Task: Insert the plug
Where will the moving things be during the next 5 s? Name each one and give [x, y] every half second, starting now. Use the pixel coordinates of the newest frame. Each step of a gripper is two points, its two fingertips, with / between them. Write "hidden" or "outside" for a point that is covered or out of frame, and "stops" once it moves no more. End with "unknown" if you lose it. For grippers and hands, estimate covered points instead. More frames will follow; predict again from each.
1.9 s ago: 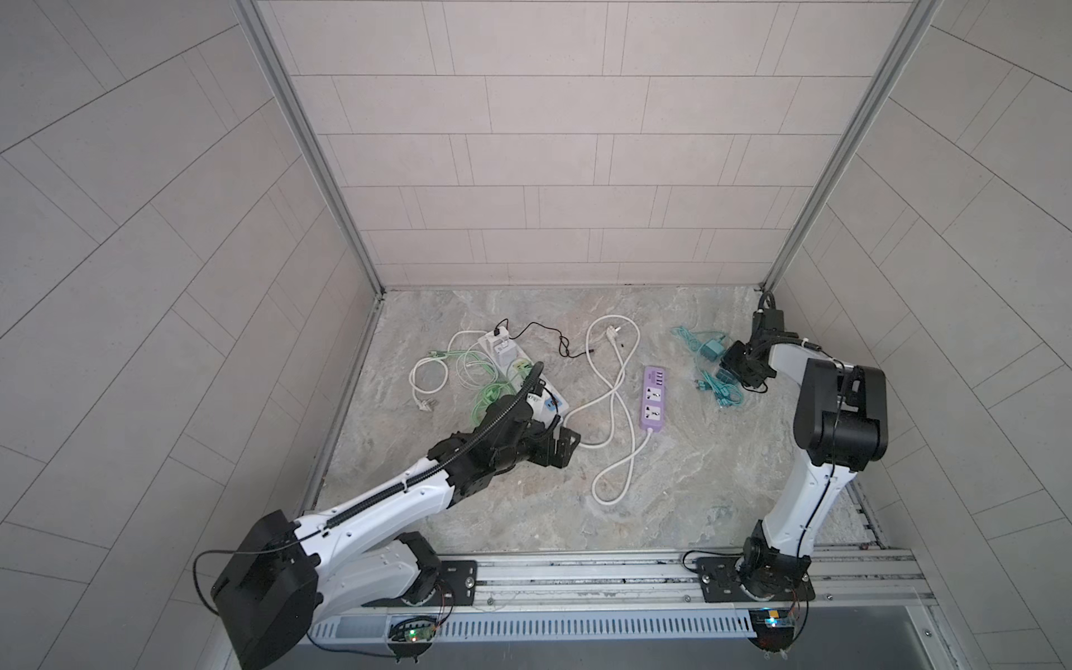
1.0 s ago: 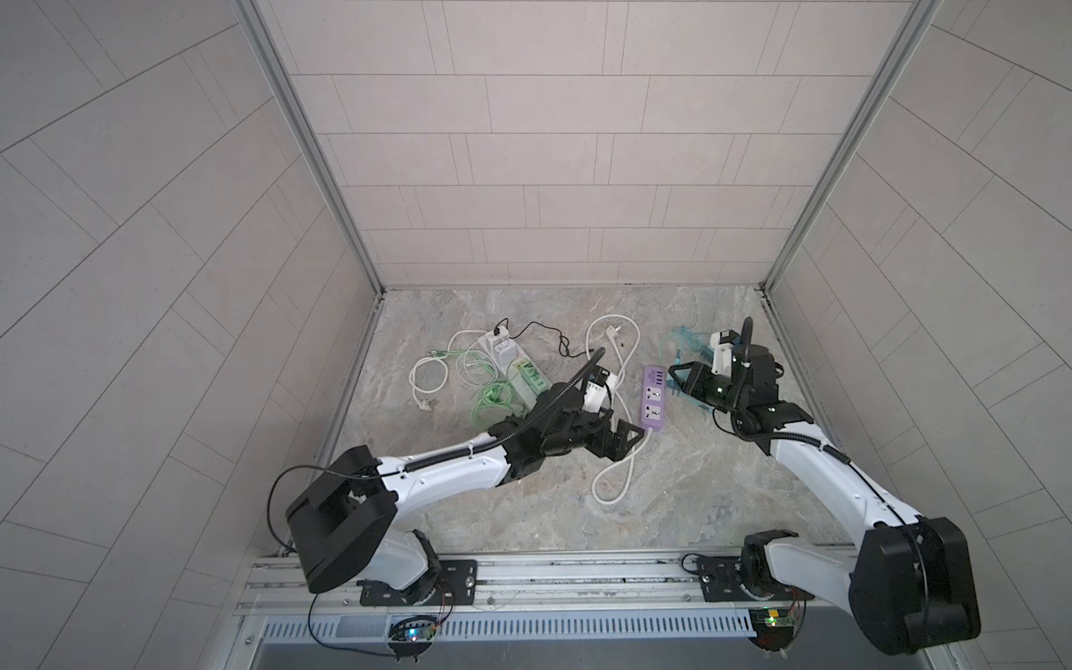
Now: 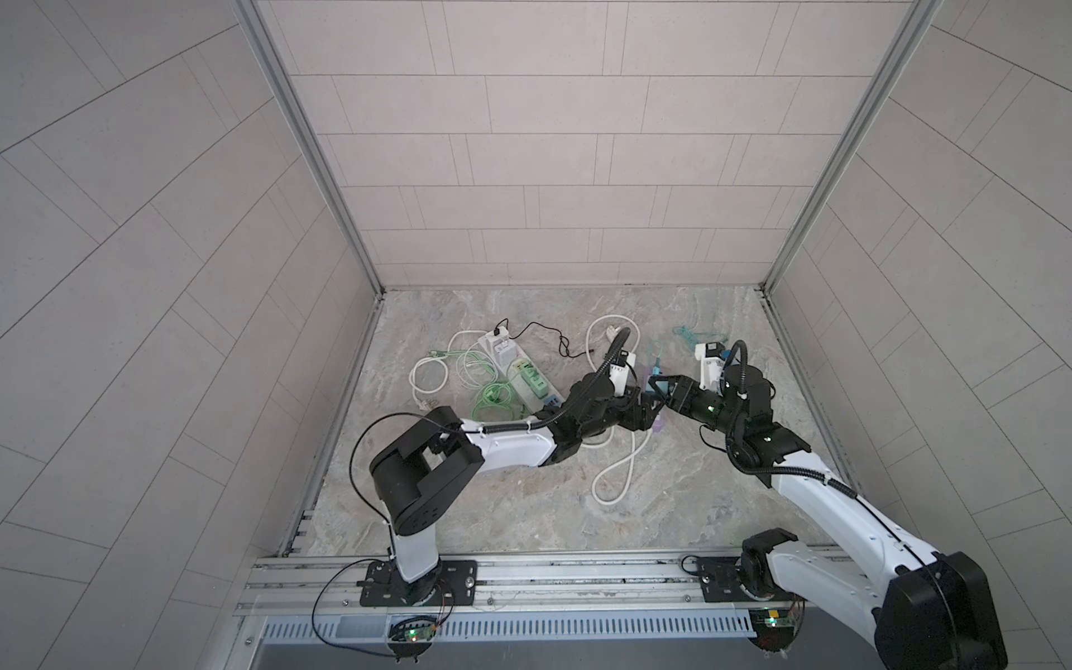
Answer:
teal charger plug: [657, 384] [655, 382] [658, 380] [647, 398] [642, 408] [643, 409] [645, 410] [646, 412] [649, 412] [653, 384] [656, 352]
left gripper: [660, 402]/[647, 427] [658, 399]/[645, 425] [660, 397]/[647, 422] [644, 400]/[644, 419] [636, 403]/[645, 418] [638, 407]/[648, 420] [640, 410]/[650, 420] [641, 412]/[651, 423] [643, 414]/[653, 425] [623, 414]/[639, 427] [600, 414]/[623, 429]
right gripper: [648, 379]/[657, 392] [647, 377]/[655, 390] [650, 375]/[658, 389] [648, 387]/[658, 402] [646, 398]/[656, 412] [643, 406]/[652, 418] [639, 406]/[649, 419] [638, 404]/[647, 417] [640, 405]/[648, 419] [643, 378]/[654, 389] [648, 345]/[661, 354]

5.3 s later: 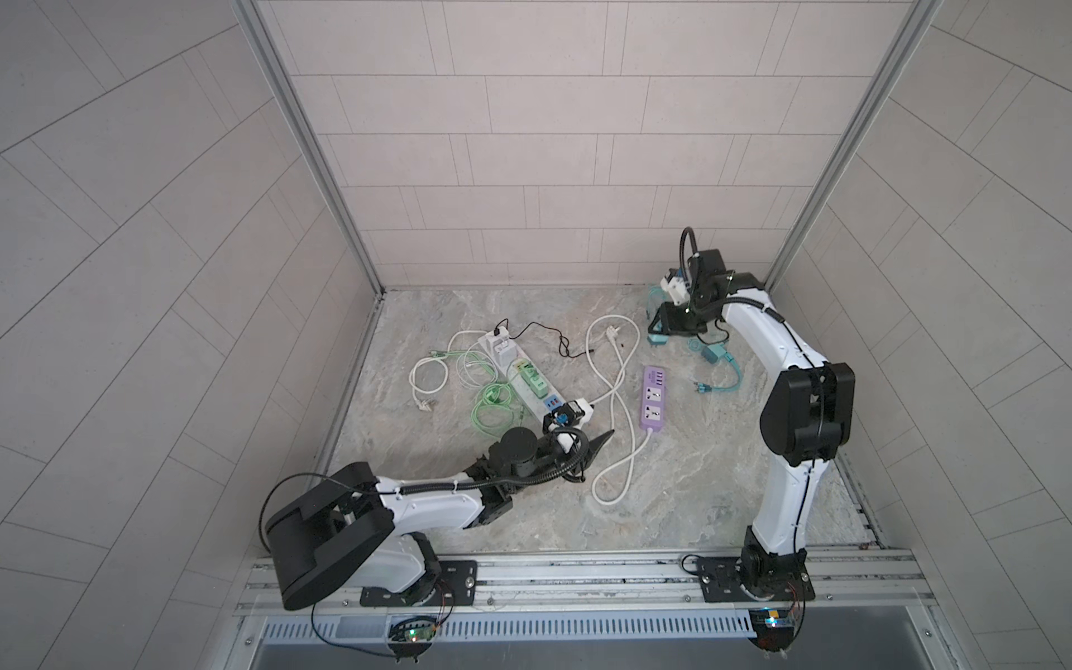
teal charger plug: [658, 335] [660, 373] [659, 364] [662, 364] [663, 383] [664, 401] [665, 402] [660, 411] [656, 420] stops
purple power strip: [653, 397] [653, 397] [653, 397] [654, 402] [656, 415] [658, 429] [655, 434] stops
left gripper: [588, 414]/[615, 430] [592, 421]/[614, 441] [599, 433]/[612, 457] [604, 439]/[608, 466] [601, 436]/[601, 463] [599, 433]/[594, 460] [596, 434]/[587, 460] [603, 440]/[590, 466] stops
right gripper: [650, 328]/[665, 335] [651, 366]/[666, 372] [650, 358]/[665, 364] [654, 359]/[669, 364] [654, 377]/[670, 383] [655, 395]/[671, 401] [656, 396]/[672, 404] [652, 407]/[667, 416] [646, 417]/[661, 428] stops

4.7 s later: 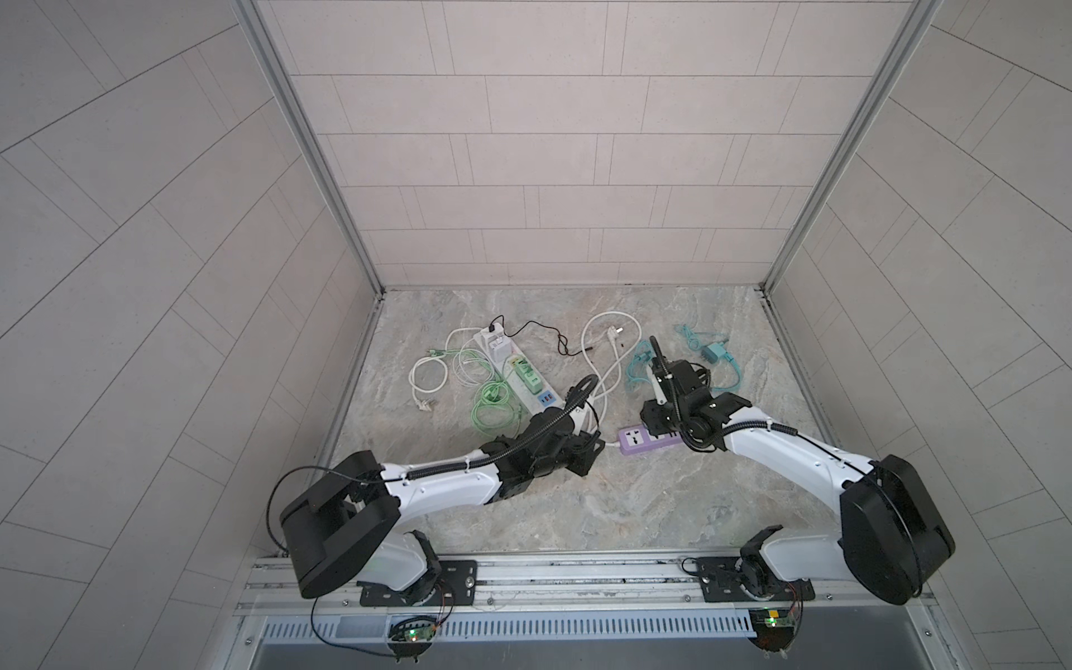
teal charger plug: [652, 420] [653, 426] [654, 431] [654, 436] [640, 431] [624, 418] [622, 412] stops
purple power strip: [653, 435] [653, 440] [653, 444] [652, 447] [641, 438] [625, 424] stops
left gripper: [603, 444]/[585, 472] [602, 441]/[583, 471] [602, 438]/[582, 469] [600, 433]/[580, 466] [590, 424]/[570, 463] [577, 423]/[558, 464] [569, 422]/[551, 464] [568, 423]/[550, 464] [560, 427]/[547, 467] [554, 434]/[541, 474] [553, 435]/[540, 476]
right gripper: [641, 417]/[658, 429] [643, 422]/[659, 435] [644, 428]/[659, 442] [644, 433]/[659, 448] [632, 429]/[646, 444] [615, 417]/[629, 430] [621, 409]/[632, 426] [652, 392]/[660, 412] [699, 353]/[716, 365] [697, 340]/[717, 357] [698, 340]/[718, 357]

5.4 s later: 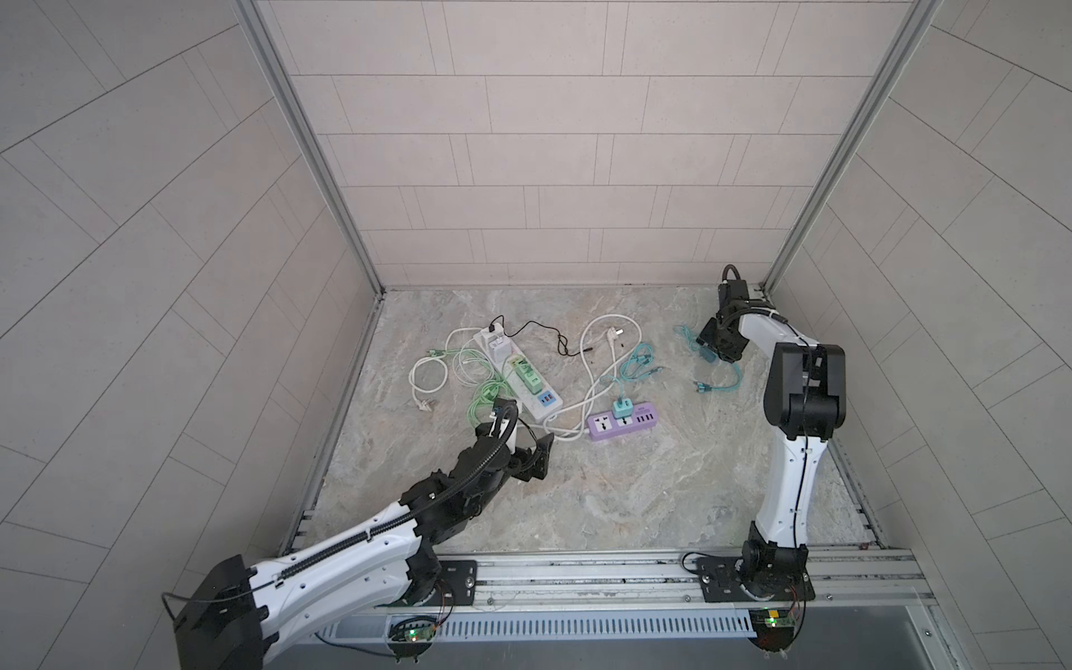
teal charger plug: [710, 350] [699, 363] [687, 376] [675, 388] [662, 399] [654, 405] [651, 405] [650, 403] [649, 400] [645, 402] [649, 412]
left gripper: [553, 435]/[539, 477] [564, 443]/[548, 483] [575, 450]/[556, 488] [598, 451]/[577, 487] [640, 443]/[618, 479] [656, 432]/[636, 467] [654, 422]/[638, 458] [652, 415]/[641, 450] [643, 406]/[653, 416] [639, 406]/[653, 413] [641, 414]/[654, 423]
right gripper: [699, 340]/[719, 357] [688, 355]/[704, 372] [678, 371]/[690, 386] [666, 384]/[676, 399] [651, 395]/[662, 410] [642, 399]/[655, 414] [639, 400]/[653, 413] [639, 399]/[652, 412] [648, 393]/[660, 409] [655, 395]/[665, 410] [651, 408]/[661, 420]

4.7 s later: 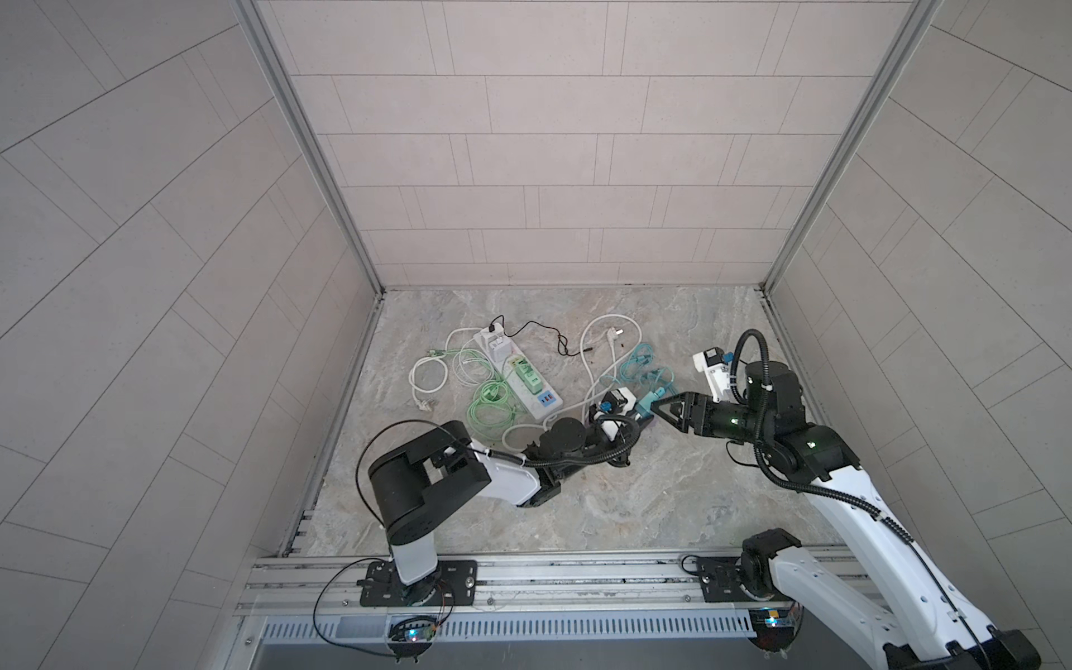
left gripper: [640, 409]/[653, 417] [641, 417]/[655, 427] [643, 420]/[655, 430] [643, 420]/[655, 432] [642, 417]/[655, 432] [641, 417]/[655, 432] [639, 413]/[656, 429] [621, 409]/[643, 426] [599, 406]/[626, 423] [558, 415]/[585, 427] [547, 418]/[574, 431]

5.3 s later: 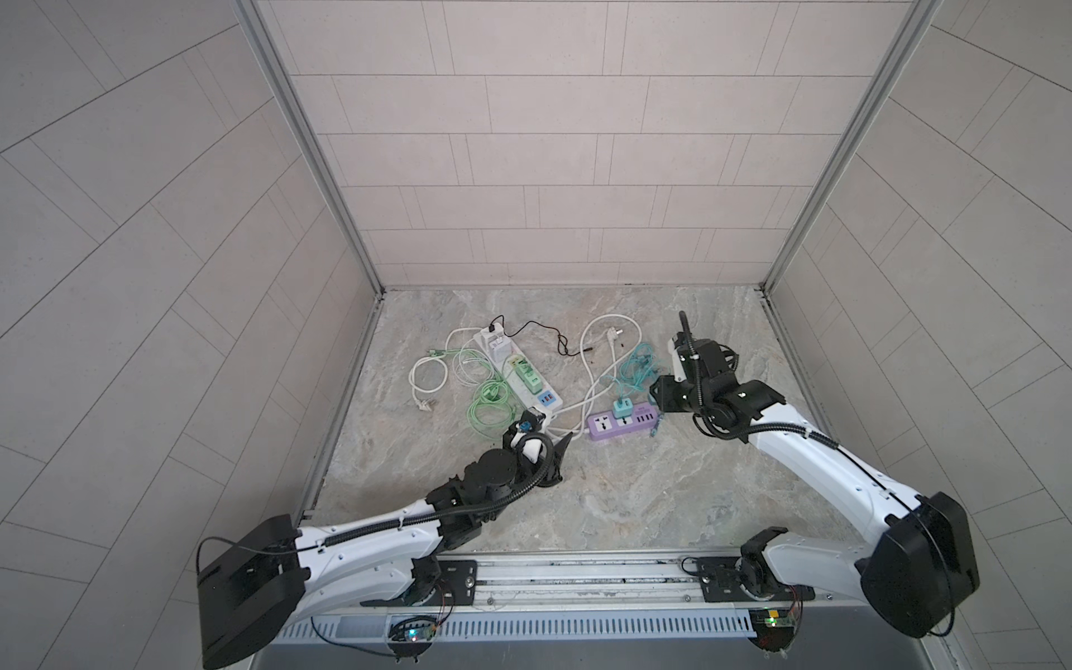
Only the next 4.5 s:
teal charger plug: [658, 399] [629, 413] [610, 417] [601, 418] stops
left gripper: [546, 419]/[573, 432] [537, 422]/[567, 437] [533, 423]/[565, 437] [528, 425]/[562, 439] [525, 425]/[559, 439] [523, 425]/[558, 439] [522, 425]/[557, 438] [519, 423]/[553, 435] [513, 421]/[547, 431] [504, 417]/[535, 424]
right gripper: [650, 390]/[663, 407] [622, 406]/[635, 423] [601, 411]/[615, 428] [593, 412]/[606, 430] [589, 411]/[603, 430] [589, 412]/[602, 430] [591, 414]/[603, 433] [592, 416]/[603, 435] stops

